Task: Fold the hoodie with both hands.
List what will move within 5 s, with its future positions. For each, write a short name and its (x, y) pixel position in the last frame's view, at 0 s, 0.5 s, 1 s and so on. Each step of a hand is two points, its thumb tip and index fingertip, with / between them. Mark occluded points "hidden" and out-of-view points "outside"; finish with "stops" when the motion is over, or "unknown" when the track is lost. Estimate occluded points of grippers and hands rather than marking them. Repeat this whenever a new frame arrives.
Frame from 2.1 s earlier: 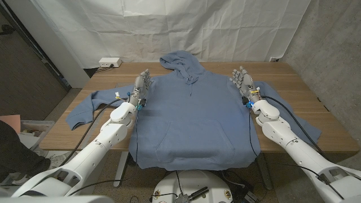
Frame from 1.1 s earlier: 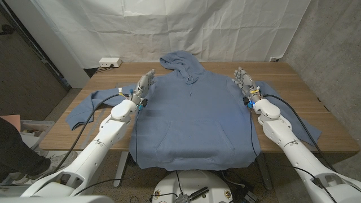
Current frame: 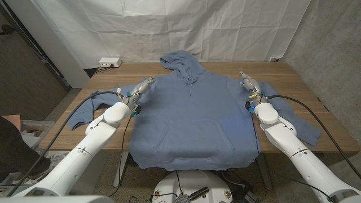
left robot hand: (154, 81)/(153, 77) (155, 85)/(154, 81) (156, 89)/(155, 85) (156, 92)/(155, 88) (157, 95)/(155, 92) (157, 96)/(155, 94) (157, 96)/(155, 94) (158, 95)/(155, 93) stops
right robot hand: (240, 83)/(240, 71) (245, 84)/(244, 76) (247, 84)/(246, 80) (248, 85)/(251, 84) (248, 86)/(256, 88) (247, 87)/(259, 91) (245, 89)/(259, 91) (243, 92)/(258, 92) (241, 94)/(255, 93) (239, 93)/(253, 93) (238, 95)/(251, 93)

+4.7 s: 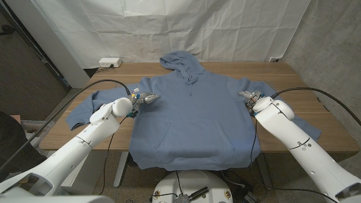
blue hoodie: (192, 114) (192, 114) (192, 114) (192, 114) (191, 114) (190, 114) (187, 115) (184, 115) (181, 115) (178, 116) (175, 116)
right robot hand: (239, 93)/(253, 93) (237, 96)/(250, 93) (237, 98)/(246, 94) (237, 100)/(241, 95) (235, 101)/(239, 96) (232, 100)/(236, 96) (226, 94)/(231, 92) (221, 89)/(226, 88) (215, 83)/(220, 82) (208, 78)/(213, 76) (201, 74)/(206, 72)

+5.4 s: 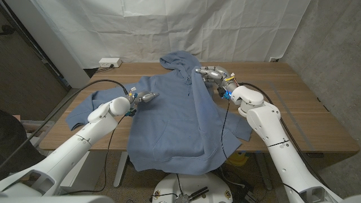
blue hoodie: (173, 116) (171, 116) (169, 116) (167, 115) (165, 115) (163, 114) stops
left robot hand: (158, 94)/(155, 93) (157, 94)/(155, 93) (157, 94)/(155, 93) (158, 94)/(155, 93) (159, 94)/(155, 93) (158, 94)/(155, 93) (156, 93)/(153, 92) (149, 86)/(149, 83) (136, 78)/(138, 72) (122, 69)/(125, 61) (110, 61)/(113, 54)
right robot hand: (195, 70)/(201, 68) (189, 68)/(194, 66) (183, 65)/(188, 62) (174, 62)/(179, 59) (167, 60)/(172, 57) (161, 62)/(166, 59) (158, 66)/(163, 63) (156, 69)/(161, 66) (154, 74)/(159, 72) (151, 80)/(156, 78) (145, 87)/(150, 85)

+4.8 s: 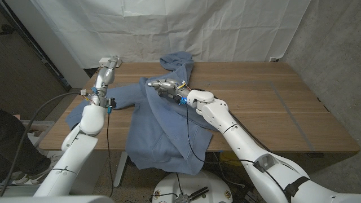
left robot hand: (115, 63)/(117, 56) (103, 59)/(105, 51) (98, 57)/(100, 49) (95, 56)/(97, 48) (96, 56)/(97, 48) (101, 56)/(102, 48) (108, 57)/(110, 50) (117, 58)/(119, 51) (125, 56)/(128, 50) (130, 55)/(134, 48) (134, 54)/(138, 47)
right robot hand: (148, 84)/(153, 82) (142, 91)/(146, 89) (136, 96)/(140, 93) (133, 100)/(136, 96) (132, 102)/(136, 97) (136, 98)/(142, 92) (142, 89)/(149, 83) (154, 85)/(162, 79) (169, 87)/(177, 81) (186, 90)/(193, 85) (195, 97)/(205, 92)

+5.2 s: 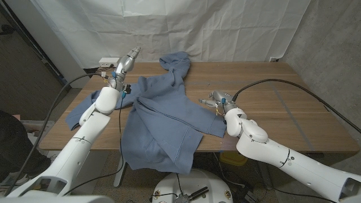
right robot hand: (199, 100)/(210, 95) (207, 109)/(218, 103) (212, 117)/(223, 110) (213, 121)/(223, 114) (215, 121)/(221, 115) (211, 116)/(215, 112) (204, 107)/(207, 107) (196, 98)/(198, 101) (193, 96)/(197, 96) (190, 94)/(195, 91) (192, 100)/(199, 94)

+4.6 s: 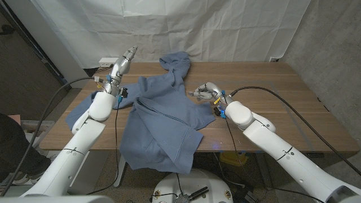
left robot hand: (132, 54)/(136, 47) (137, 52)/(140, 43) (140, 51)/(143, 40) (140, 50)/(142, 39) (140, 49)/(142, 38) (140, 48)/(142, 38) (140, 48)/(142, 37) (140, 48)/(141, 37) (139, 48)/(141, 37) (140, 49)/(141, 39) (140, 51)/(142, 40)
right robot hand: (189, 94)/(195, 90) (193, 101)/(199, 95) (196, 107)/(202, 98) (197, 110)/(202, 99) (199, 112)/(204, 102) (202, 113)/(205, 105) (204, 114)/(207, 108) (204, 114)/(206, 108) (203, 111)/(205, 106) (199, 104)/(202, 100) (195, 98)/(198, 95)

